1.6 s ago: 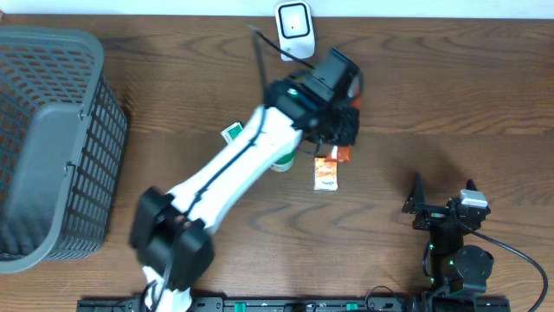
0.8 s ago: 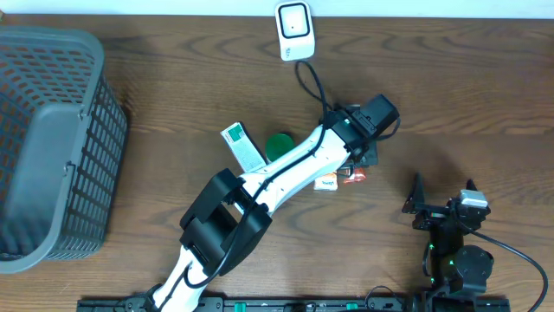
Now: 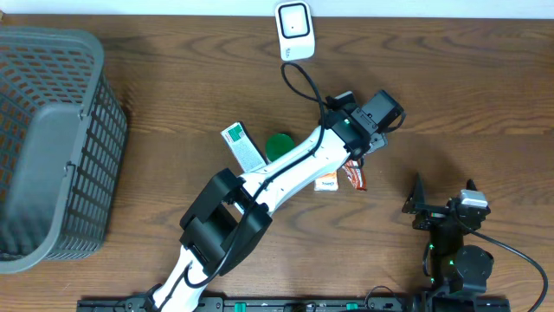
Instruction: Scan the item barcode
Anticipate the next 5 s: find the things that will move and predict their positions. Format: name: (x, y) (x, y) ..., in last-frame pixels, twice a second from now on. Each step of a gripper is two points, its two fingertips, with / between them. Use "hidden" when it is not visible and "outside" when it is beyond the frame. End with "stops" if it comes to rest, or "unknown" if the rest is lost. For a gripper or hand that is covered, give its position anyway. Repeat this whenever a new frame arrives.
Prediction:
robot's left gripper: (345, 144)/(372, 134) (364, 142)/(371, 141) (333, 123)/(343, 124) (181, 11)/(226, 0) (67, 20)/(124, 6) (38, 37)/(96, 20) outside/(53, 71) (8, 88)/(68, 68) outside/(62, 59) stops
robot's right gripper: (418, 174)/(467, 180) (418, 174)/(467, 180) (418, 174)/(467, 180) (418, 174)/(467, 180) (416, 169)/(464, 171) (420, 157)/(466, 157) (353, 120)/(387, 117) (341, 127)/(341, 127) (345, 153)/(345, 153) (356, 152)/(356, 152) (341, 164)/(341, 164)

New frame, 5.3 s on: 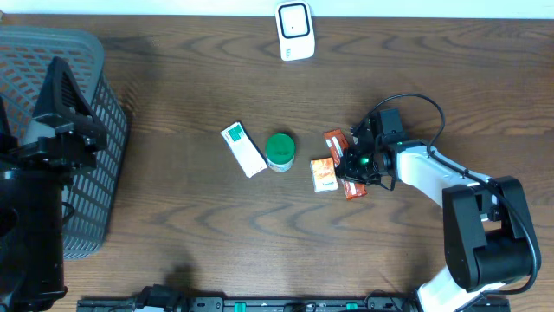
robot's right gripper: (336, 173)/(336, 173) (342, 180)/(342, 180) (357, 175)/(357, 175) (355, 174)/(355, 174) (354, 177)/(354, 177) (353, 177)/(353, 177) (351, 158)/(351, 158) (344, 162)/(344, 162) (346, 164)/(346, 164) (350, 181)/(350, 181) (332, 197)/(332, 197)

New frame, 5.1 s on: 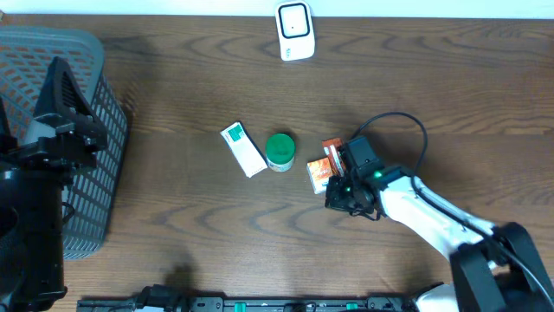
red-orange snack bar: (342, 174) (347, 173) (353, 172) (357, 172) (357, 172) (357, 172) (357, 172) (354, 175) (351, 170) (364, 129) (342, 146)
robot's right gripper: (332, 201)/(332, 201) (366, 210)/(366, 210) (367, 169)/(388, 176) (344, 166)/(382, 159) (344, 171)/(369, 162) (343, 174)/(367, 165) (340, 173)/(362, 162) (344, 174)/(350, 171) (344, 173)/(344, 173) (363, 121)/(363, 121) (375, 108)/(375, 108)

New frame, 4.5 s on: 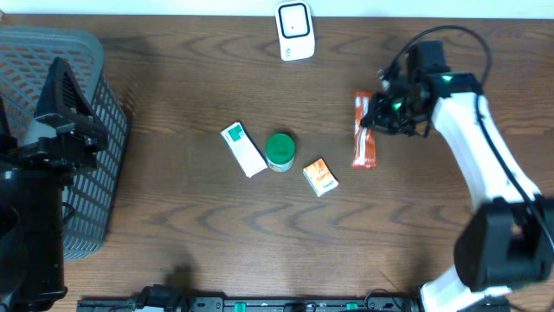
red-orange snack bar: (364, 129) (342, 146) (321, 162) (306, 158) (322, 74) (330, 7) (312, 7) (292, 11) (272, 22) hidden hidden
robot's right gripper: (363, 121)/(363, 121) (375, 108)/(375, 108) (329, 128)/(329, 128) (306, 166)/(306, 166) (330, 88)/(330, 88) (330, 15)/(330, 15) (310, 16)/(310, 16) outside (264, 21)/(264, 21) (281, 15)/(281, 15) (393, 59)/(393, 59)

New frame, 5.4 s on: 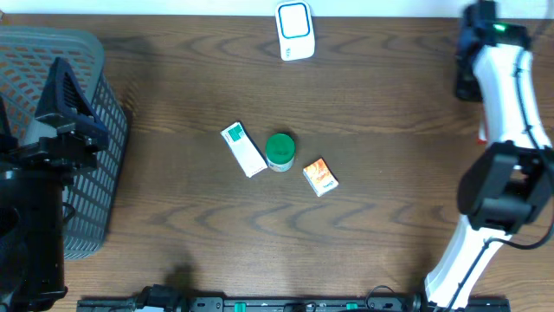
red-orange snack bar: (488, 113) hidden (548, 191) stops
orange and white tissue packet: (320, 177) (320, 177) (320, 177) (320, 177) (320, 177) (320, 177) (320, 177) (311, 179) (302, 182) stops
robot's right gripper: (498, 98)/(498, 98) outside outside outside (368, 117)/(405, 136) (342, 151)/(365, 164) (359, 168)/(359, 168) (334, 175)/(334, 175) (321, 211)/(321, 211) (303, 195)/(343, 200) (297, 180)/(331, 161)

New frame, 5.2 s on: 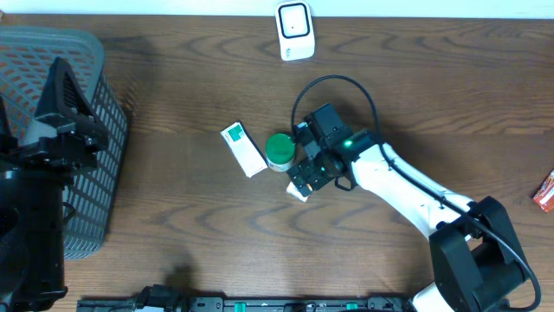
orange and white tissue packet: (302, 182) hidden hidden (303, 181) (311, 176) (322, 165) (325, 157) (320, 130) (313, 98) (307, 66) (313, 65)
robot's right gripper: (293, 182)/(325, 160) (287, 192)/(314, 166) (292, 194)/(312, 173) (297, 193)/(318, 180) (294, 180)/(320, 171) (309, 162)/(335, 164) (316, 157)/(337, 165) (298, 90)/(317, 92) (291, 34)/(317, 31) (286, 39)/(320, 32) (304, 54)/(340, 45)

